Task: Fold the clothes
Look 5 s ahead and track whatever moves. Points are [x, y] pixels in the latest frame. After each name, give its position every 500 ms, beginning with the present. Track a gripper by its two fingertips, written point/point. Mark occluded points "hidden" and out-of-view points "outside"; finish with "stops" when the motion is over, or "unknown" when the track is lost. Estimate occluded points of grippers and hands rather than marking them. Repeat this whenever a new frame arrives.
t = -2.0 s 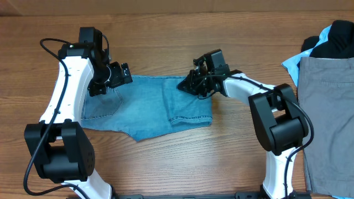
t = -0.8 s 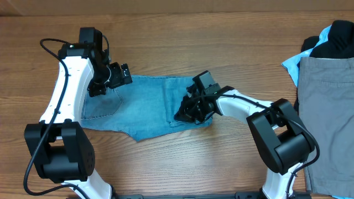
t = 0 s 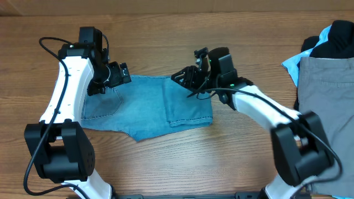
blue denim jeans: [136, 104] [136, 104] [136, 104] [135, 104] [134, 104] [133, 104] [133, 104] [140, 101] [149, 98] [158, 95] [156, 95]
robot's right gripper: [172, 78]/[176, 80] [169, 88]/[172, 91] [172, 83]/[184, 90] [193, 85]/[211, 94] [204, 92]/[223, 100] [192, 100]/[206, 105] [201, 103]/[202, 103] [228, 98]/[228, 98] [230, 86]/[231, 87] [188, 87]/[189, 87] [164, 94]/[179, 97]

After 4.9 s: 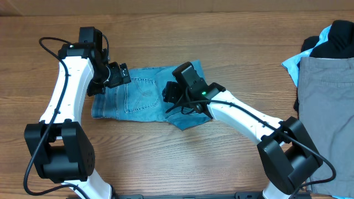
robot's left gripper: [103, 90]/[128, 81] [103, 91]/[128, 82] [103, 92]/[128, 83] [103, 93]/[128, 84] [103, 93]/[128, 84] [100, 93]/[125, 84] [71, 96]/[95, 85] [84, 97]/[106, 88] [91, 102]/[111, 94] [111, 99]/[123, 95] [101, 102]/[101, 102]
robot's right gripper: [164, 93]/[178, 97] [177, 64]/[180, 65] [160, 83]/[162, 84] [171, 76]/[174, 78] [163, 108]/[168, 110] [169, 94]/[178, 98] [182, 66]/[205, 73] [185, 65]/[209, 72] stops

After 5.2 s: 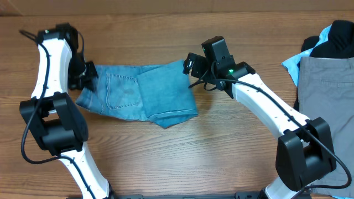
blue denim jeans: [143, 93] [157, 92] [174, 94] [180, 95] [188, 98] [188, 94] [187, 92] [187, 91] [195, 97] [197, 99] [197, 99]
robot's left gripper: [91, 90]/[91, 90] [130, 71]/[131, 71] [170, 69]/[173, 69] [179, 70]/[184, 71] [193, 83]/[217, 88] [178, 67]/[204, 70] [112, 66]/[140, 60] [119, 85]/[144, 79] stops
robot's right gripper: [185, 64]/[208, 72] [186, 68]/[209, 76] [199, 66]/[219, 77] [201, 68]/[221, 79] [237, 66]/[254, 81] [246, 56]/[262, 72] [201, 68]/[206, 70] [189, 93]/[191, 94] [206, 106]/[207, 107] [211, 70]/[214, 72] [207, 71]/[208, 72]

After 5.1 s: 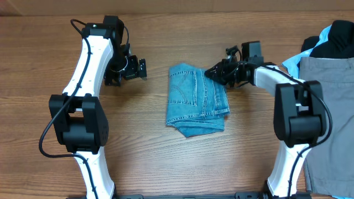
blue denim jeans: [197, 99] [197, 99] [198, 100] [200, 101] [200, 101] [201, 100] [203, 99] [193, 94] [136, 76] [79, 58] [62, 43]
robot's left gripper: [121, 84]/[146, 78] [125, 85]/[149, 79] [125, 84]/[149, 79] [125, 84]/[149, 79] [145, 78]/[168, 76] [166, 91]/[187, 89] [177, 92]/[189, 91] [183, 85]/[184, 84] [91, 63]/[93, 59] [44, 74]/[44, 68] [55, 58]/[56, 50]
robot's right gripper: [206, 74]/[208, 75] [218, 72]/[219, 73] [210, 101]/[216, 105] [223, 113]/[225, 115] [225, 72]/[239, 85] [228, 72]/[243, 85] [229, 73]/[244, 86] [229, 75]/[245, 89] [231, 76]/[247, 90] [231, 76]/[247, 90] [230, 81]/[247, 96]

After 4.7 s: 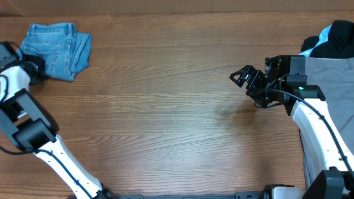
blue denim jeans: [56, 51] [66, 37] [67, 35] [68, 41] [68, 45] [68, 45] [67, 43] [65, 40] [64, 38] [68, 36] [71, 36]
robot's left gripper: [43, 71]/[44, 63] [58, 56]/[59, 47] [55, 63]/[62, 41] [51, 88]/[62, 67] [27, 67]/[44, 43] [65, 64]/[65, 64] [63, 56]/[63, 56] [60, 48]/[60, 48] [60, 46]/[60, 46] [69, 45]/[69, 45] [72, 47]/[74, 45]
robot's right gripper: [231, 77]/[247, 91] [230, 83]/[247, 99] [231, 83]/[248, 99] [231, 84]/[248, 99] [231, 90]/[249, 104] [231, 91]/[249, 104] [231, 91]/[249, 104] [231, 93]/[249, 107] [231, 94]/[249, 108] [231, 94]/[249, 109] [230, 97]/[249, 111]

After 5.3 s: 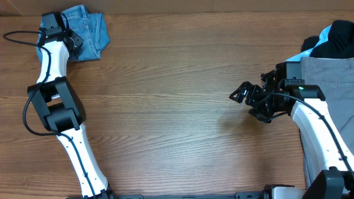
blue denim jeans: [73, 36] [73, 36] [73, 36] [74, 36] [74, 35] [71, 35] [63, 35] [57, 35] [53, 35] stops
robot's left gripper: [70, 49]/[75, 44] [59, 44]/[63, 40] [103, 23]/[103, 23] [114, 30]/[114, 30] [113, 36]/[113, 36] [104, 38]/[104, 38] [95, 38]/[95, 38] [90, 36]/[90, 36] [76, 38]/[77, 38] [82, 38]/[91, 34] [75, 26]/[100, 17]
robot's right gripper: [230, 97]/[249, 111] [231, 97]/[250, 111] [231, 98]/[251, 112] [231, 101]/[251, 115] [231, 102]/[251, 115] [231, 103]/[251, 117] [231, 103]/[251, 117] [231, 106]/[251, 120] [231, 104]/[251, 118] [231, 104]/[251, 118] [232, 94]/[251, 108]

